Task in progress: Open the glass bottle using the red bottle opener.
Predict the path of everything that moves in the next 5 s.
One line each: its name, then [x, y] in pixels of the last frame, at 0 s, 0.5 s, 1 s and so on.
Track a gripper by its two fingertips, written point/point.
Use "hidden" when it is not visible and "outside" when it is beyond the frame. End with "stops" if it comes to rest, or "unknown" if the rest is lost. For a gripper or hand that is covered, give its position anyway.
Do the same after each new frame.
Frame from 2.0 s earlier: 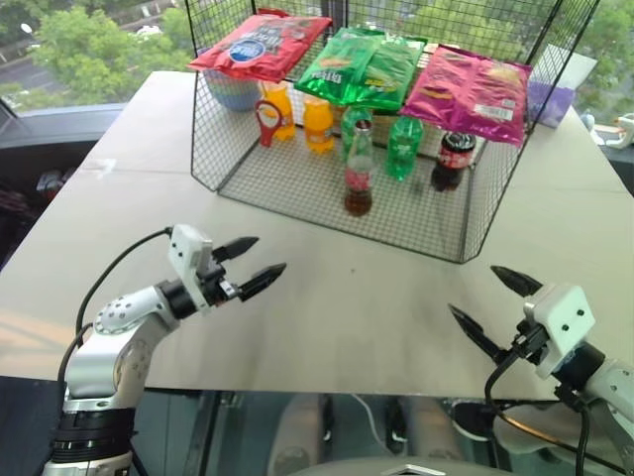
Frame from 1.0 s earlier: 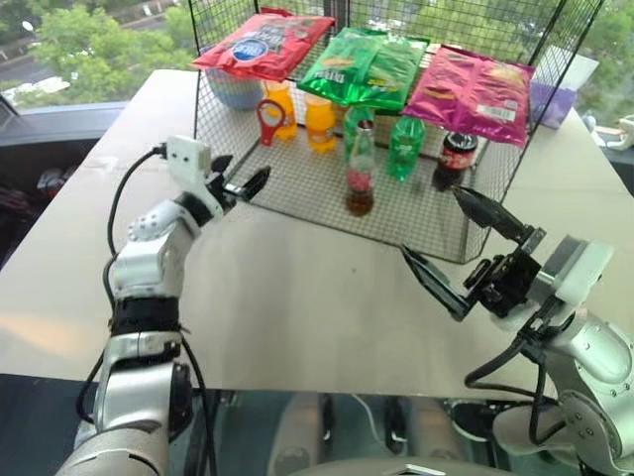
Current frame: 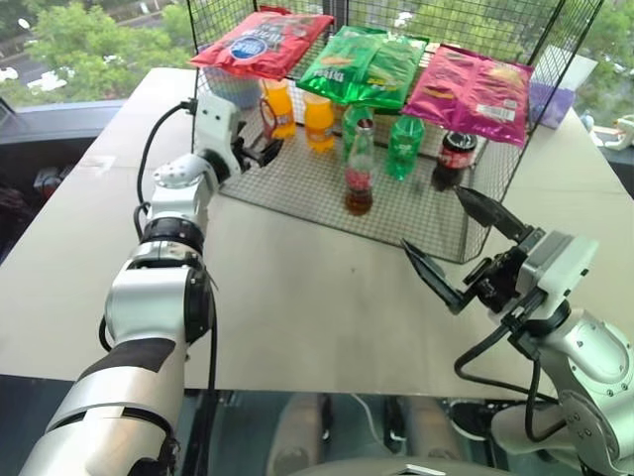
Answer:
red bottle opener: [267, 119] [268, 119] [269, 119] [269, 120] [269, 120] [277, 115] [272, 112] [270, 116] [266, 121] [269, 122] [285, 144]
left gripper: [247, 122]/[283, 139] [245, 117]/[282, 133] [242, 118]/[280, 133] [237, 120]/[276, 133] [232, 121]/[271, 133] [269, 115]/[279, 119] [266, 112]/[273, 116] [263, 117]/[272, 122] [259, 121]/[267, 125] [261, 123]/[269, 127] [276, 145]/[283, 149]
right gripper: [401, 238]/[454, 185] [401, 240]/[454, 189] [402, 241]/[456, 191] [402, 243]/[456, 194] [402, 245]/[457, 196] [405, 243]/[461, 194] [408, 245]/[465, 197] [407, 248]/[464, 200] [406, 248]/[462, 202] [406, 249]/[463, 204] [408, 253]/[462, 213]

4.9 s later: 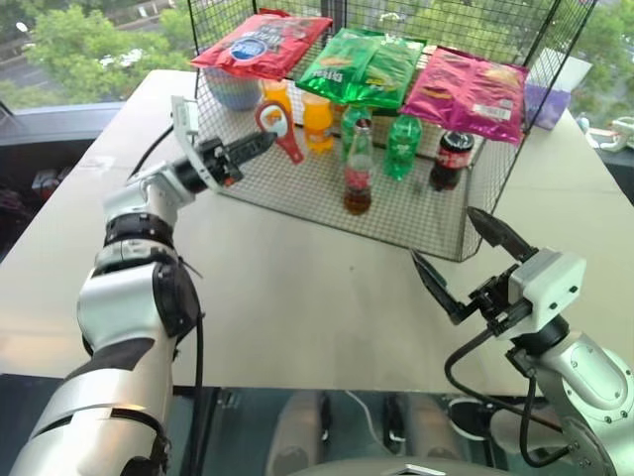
red bottle opener: [279, 130] [309, 199] [352, 222] [379, 234] [379, 227] [377, 223] [382, 223] [403, 220] [424, 217] [437, 217] [437, 217]
glass cola bottle: [359, 171] [359, 171] [359, 171] [359, 171] [359, 171] [359, 171] [359, 170] [360, 170] [361, 170] [359, 185] [368, 231]
red metal bottle cap: [364, 124] [364, 124] [364, 124] [364, 124] [364, 124] [364, 124] [364, 124] [364, 123] [364, 121] [355, 133] [375, 190]
left gripper: [269, 132]/[277, 135] [300, 199]/[307, 203] [342, 219]/[349, 224] [370, 229]/[376, 234] [370, 224]/[376, 229] [367, 219]/[374, 224] [364, 214]/[372, 221] [360, 189]/[376, 200] [356, 164]/[381, 180] [353, 169]/[378, 191] [371, 206]/[386, 244]
right gripper: [410, 248]/[467, 206] [400, 274]/[443, 241] [380, 259]/[406, 238] [363, 254]/[384, 239] [362, 252]/[385, 239] [364, 247]/[384, 238] [368, 245]/[380, 242] [387, 240]/[399, 238] [406, 235]/[418, 235] [419, 235]/[431, 234] [422, 235]/[434, 233]

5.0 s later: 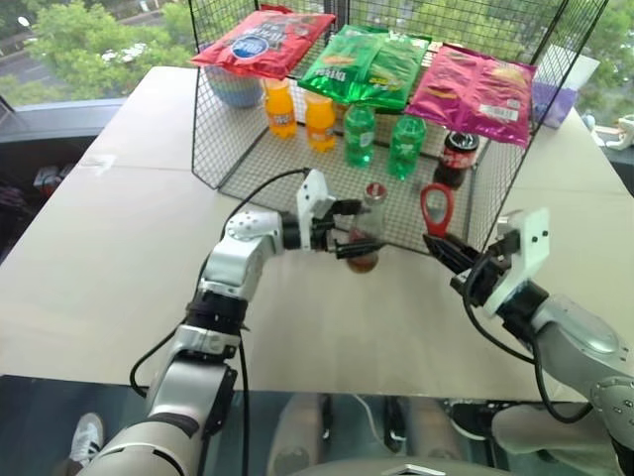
red bottle opener: [437, 217] [430, 217] [416, 213] [407, 199] [407, 200] [404, 201] [394, 197] [387, 194] [388, 190] [389, 187] [410, 168]
red metal bottle cap: [375, 190] [367, 182] [367, 180] [376, 188] [374, 191] [374, 191] [374, 191] [374, 191] [374, 191] [374, 191] hidden
right gripper: [422, 235]/[434, 233] [420, 234]/[431, 230] [413, 227]/[423, 220] [409, 206]/[417, 199] [410, 208]/[418, 199] [408, 210]/[415, 200] [400, 205]/[407, 195] [394, 200]/[400, 190] [399, 192]/[403, 182] [402, 182]/[406, 171] [421, 174]/[426, 162]

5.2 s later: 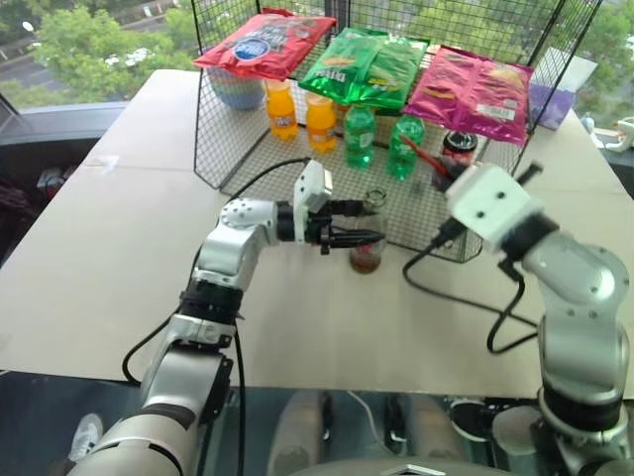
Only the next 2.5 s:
red bottle opener: [424, 157] [432, 271] [435, 282] stops
left gripper: [376, 210]/[386, 236] [376, 210]/[385, 235] [376, 210]/[386, 235] [367, 201]/[382, 241] [314, 223]/[334, 258] [272, 264]/[302, 288]
right gripper: [433, 171]/[440, 159] [426, 288]/[436, 285] [432, 294]/[469, 281] [431, 279]/[473, 256] [444, 288]/[487, 258] [474, 321]/[519, 292]

